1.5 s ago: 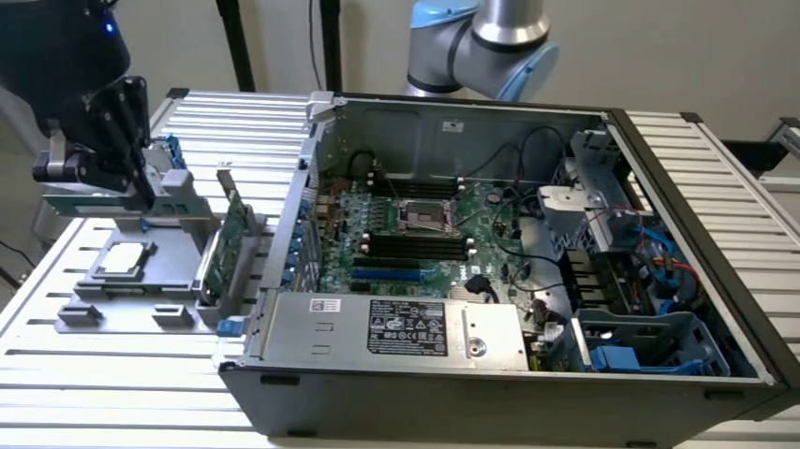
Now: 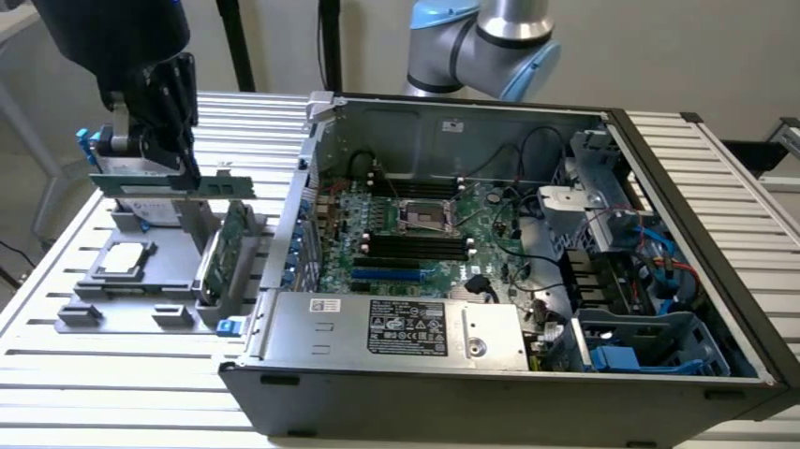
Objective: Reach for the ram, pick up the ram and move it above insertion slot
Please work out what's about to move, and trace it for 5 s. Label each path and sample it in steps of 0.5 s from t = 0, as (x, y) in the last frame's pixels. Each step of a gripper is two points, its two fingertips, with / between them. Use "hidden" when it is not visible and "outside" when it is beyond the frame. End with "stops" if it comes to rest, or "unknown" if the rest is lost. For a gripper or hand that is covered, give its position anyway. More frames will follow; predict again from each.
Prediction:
green RAM stick: (172, 186) (195, 184) (217, 182) (239, 180) (262, 178) (288, 175) (310, 171) (326, 164) (342, 158) (357, 153) (373, 149)
gripper: (201, 175)/(200, 178) (220, 173)/(220, 175) (240, 171)/(240, 173) (264, 169)/(263, 172) (288, 168)/(288, 171) (313, 167)/(313, 169) (333, 163)/(333, 165) (348, 158)/(348, 160) (362, 153)/(362, 154) (375, 148)/(376, 150) (389, 145)/(390, 146)

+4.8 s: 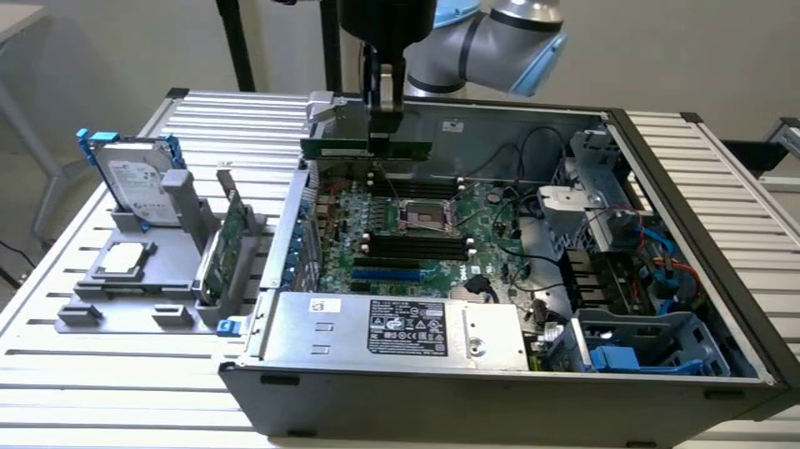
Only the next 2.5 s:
green RAM stick: (366, 150) (382, 147) (397, 145) (408, 143) stops
gripper: (384, 146)/(384, 147) (398, 144)/(398, 145) (412, 142)/(413, 144) (424, 140)/(425, 142) stops

